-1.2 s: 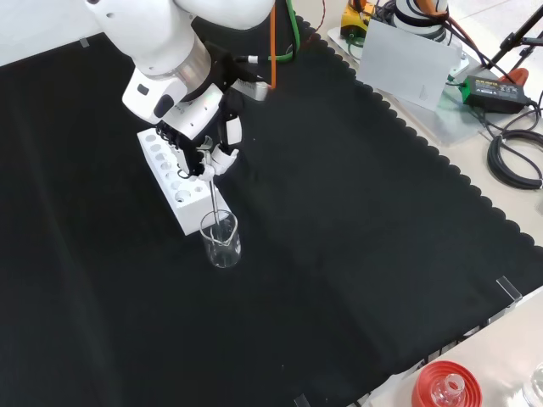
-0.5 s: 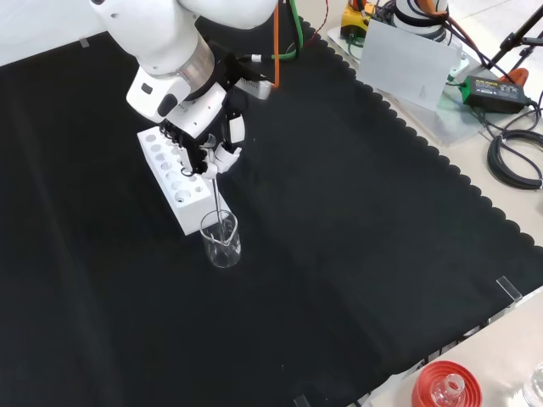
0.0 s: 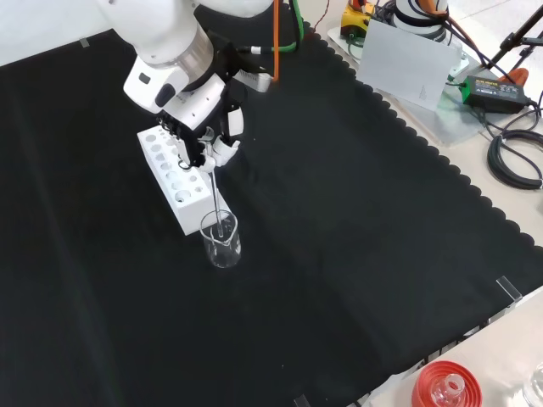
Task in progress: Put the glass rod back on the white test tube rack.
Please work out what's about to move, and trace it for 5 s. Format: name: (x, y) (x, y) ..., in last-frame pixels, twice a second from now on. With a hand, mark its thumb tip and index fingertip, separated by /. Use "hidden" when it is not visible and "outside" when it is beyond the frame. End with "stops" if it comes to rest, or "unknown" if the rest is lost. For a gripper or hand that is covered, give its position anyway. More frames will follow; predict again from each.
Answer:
glass rod: (215, 190) (213, 184) (210, 171) (199, 142) (190, 125) (181, 109) (172, 92) (173, 93) (174, 95) (171, 99) (170, 103)
white and black robot hand: (216, 160)/(208, 167) (215, 152)/(207, 159) (212, 137)/(204, 144) (203, 102)/(193, 109) (192, 85)/(182, 91) (182, 68)/(171, 73) (171, 51)/(160, 55) (172, 55)/(160, 59) (172, 59)/(160, 64) (170, 63)/(158, 67) (168, 66)/(156, 71)

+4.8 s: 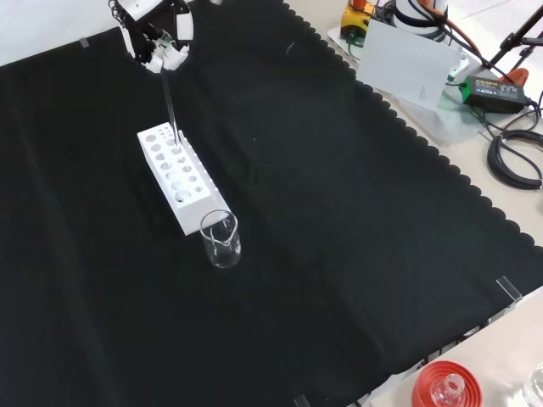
glass rod: (170, 101) (171, 107) (172, 120) (173, 129) (174, 135) (175, 138) stops
white and black robot hand: (168, 64)/(156, 69) (168, 70)/(156, 74) (171, 85)/(160, 91) (173, 98)/(162, 104) (174, 106)/(163, 112) (176, 111)/(165, 117) (177, 113)/(166, 119) (180, 111)/(162, 120) (184, 107)/(153, 121) (188, 100)/(140, 119) (191, 94)/(137, 111)

